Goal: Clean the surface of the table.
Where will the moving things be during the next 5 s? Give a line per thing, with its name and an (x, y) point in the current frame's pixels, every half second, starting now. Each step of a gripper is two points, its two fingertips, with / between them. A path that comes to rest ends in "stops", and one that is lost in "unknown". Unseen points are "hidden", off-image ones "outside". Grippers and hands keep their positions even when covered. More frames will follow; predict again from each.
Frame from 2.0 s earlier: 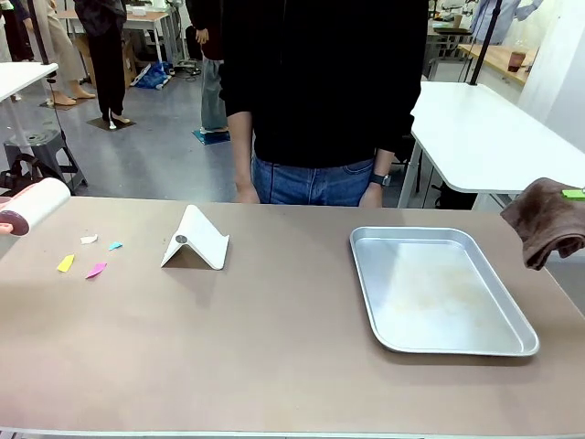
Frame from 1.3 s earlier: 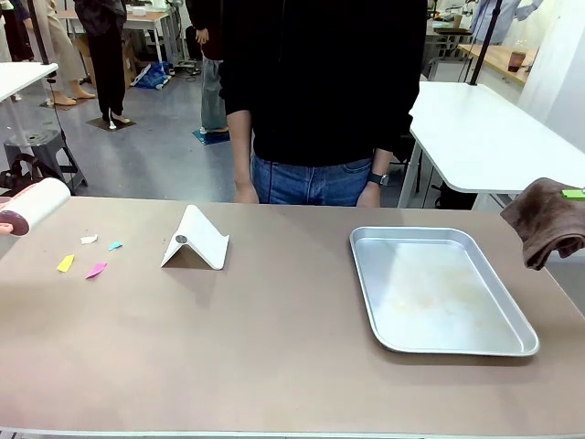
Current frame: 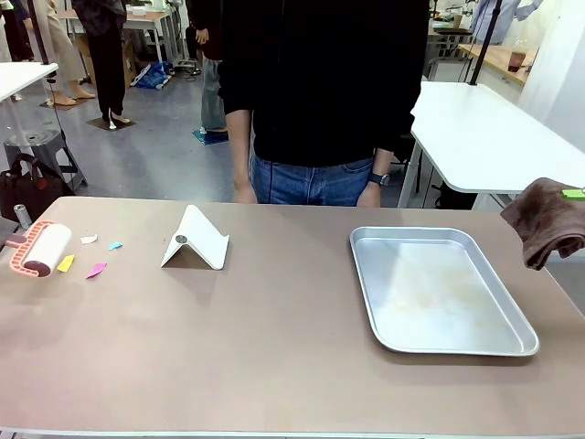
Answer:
pink lint roller with black grip: (20, 242) (23, 242) (25, 252) (38, 251) (51, 250) (61, 247) (69, 243) (76, 239) (43, 227) (5, 218) (0, 210)
yellow paper scrap: (66, 263) (66, 263) (66, 263) hidden hidden hidden hidden hidden (92, 232) (48, 217) (37, 209)
pink paper scrap: (96, 271) (96, 271) (96, 271) (96, 271) (96, 271) (96, 267) (97, 261) (97, 255) (58, 239) (15, 226) (3, 218)
robot's left gripper: outside outside outside outside (23, 235)/(18, 241) (60, 235)/(55, 241) (78, 235)/(72, 241) (66, 231)/(61, 237) (8, 210)/(5, 217) outside outside

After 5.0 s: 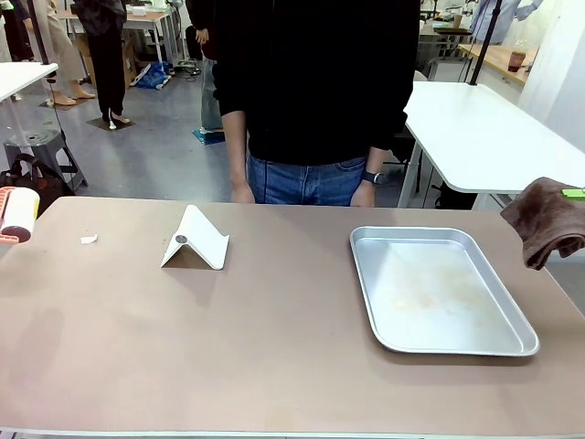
pink lint roller with black grip: (0, 210) (2, 211) (16, 215) (26, 230) (38, 229) (56, 226) (68, 221) (56, 203) (39, 194) (11, 217) (4, 209)
yellow paper scrap: (37, 209) (40, 209) (59, 213) (67, 230) hidden hidden (90, 217) (80, 196) (65, 184) (37, 205) hidden
pink paper scrap: (3, 218) (6, 218) (28, 220) (39, 236) (61, 233) (92, 234) hidden hidden (45, 196) (16, 219) hidden
blue paper scrap: hidden hidden hidden hidden hidden (91, 216) (110, 218) (101, 197) (88, 185) (64, 203) (39, 194)
robot's left gripper: outside outside outside outside (8, 217)/(4, 224) (31, 216)/(27, 223) (49, 212)/(45, 219) (44, 191)/(41, 198) outside outside outside

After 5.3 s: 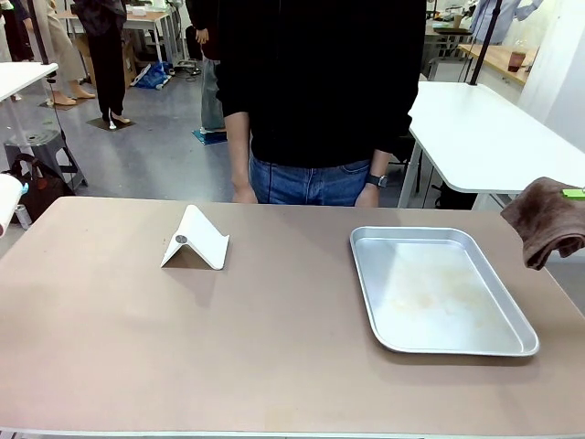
pink lint roller with black grip: (0, 205) (0, 205) (0, 203) (5, 187) (81, 195) (137, 211) (163, 218) (171, 219) (180, 220) (189, 222) (197, 226)
brown cloth: (548, 220) (548, 220) (548, 220) (515, 196) (398, 208) (344, 232) (322, 246) (311, 252) (300, 258) stops
yellow paper scrap: hidden hidden hidden (12, 166) (123, 187) (179, 208) (200, 217) (205, 219) (210, 221) (217, 222) (224, 225)
pink paper scrap: hidden hidden hidden (2, 168) (103, 195) (160, 215) (182, 223) (188, 224) (194, 225) (201, 228) (208, 231)
blue paper scrap: (24, 188) (25, 190) (25, 188) (53, 171) (150, 195) (198, 215) (214, 224) (216, 227) (219, 229) hidden hidden
robot's left gripper: outside outside outside outside (53, 176)/(52, 188) (123, 191)/(119, 200) (131, 195)/(126, 204) (146, 192)/(141, 200) (165, 198)/(158, 204) (174, 199)/(167, 204) (188, 202)/(180, 207)
robot's right gripper: (562, 202)/(563, 197) (562, 202)/(563, 197) (562, 201)/(563, 197) (516, 175)/(517, 171) (393, 185)/(392, 181) (330, 221)/(328, 218) (327, 223)/(325, 220) (319, 234)/(317, 231) (295, 243)/(293, 240) (300, 242)/(298, 239) (301, 244)/(300, 241)

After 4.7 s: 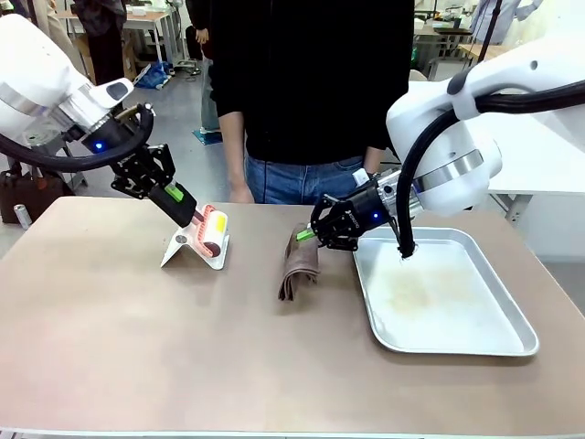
pink lint roller with black grip: (192, 223) (200, 228) (202, 233) (204, 235) (204, 235) (202, 233) stops
brown cloth: (300, 261) (303, 261) (310, 275) (312, 284) stops
yellow paper scrap: (220, 223) (226, 227) (226, 234) stops
pink paper scrap: (205, 229) (210, 233) (209, 241) stops
robot's left gripper: (181, 201)/(174, 205) (191, 205)/(183, 209) (192, 212)/(184, 216) (193, 215)/(185, 218) (194, 214)/(185, 218) (192, 214)/(184, 218) (190, 215)/(183, 219) (194, 206)/(169, 222) (185, 196)/(157, 215) (165, 164)/(137, 191) (127, 159)/(103, 193)
robot's right gripper: (300, 243)/(299, 240) (303, 242)/(301, 239) (309, 258)/(307, 256) (315, 269)/(313, 267) (322, 267)/(320, 265) (322, 266)/(319, 264) (322, 266)/(319, 264) (335, 273)/(311, 254) (337, 274)/(311, 253) (355, 255)/(318, 241) (374, 238)/(333, 226)

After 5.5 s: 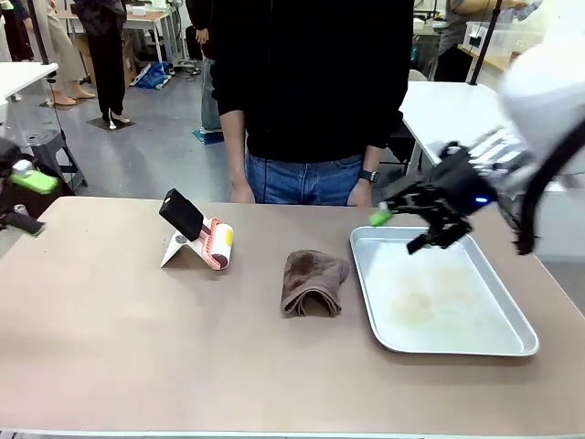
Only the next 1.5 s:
robot's left gripper: (56, 189)/(48, 228) outside outside outside
robot's right gripper: (402, 250)/(369, 224) (484, 235)/(480, 190) (504, 230)/(524, 173) (504, 227)/(522, 170)

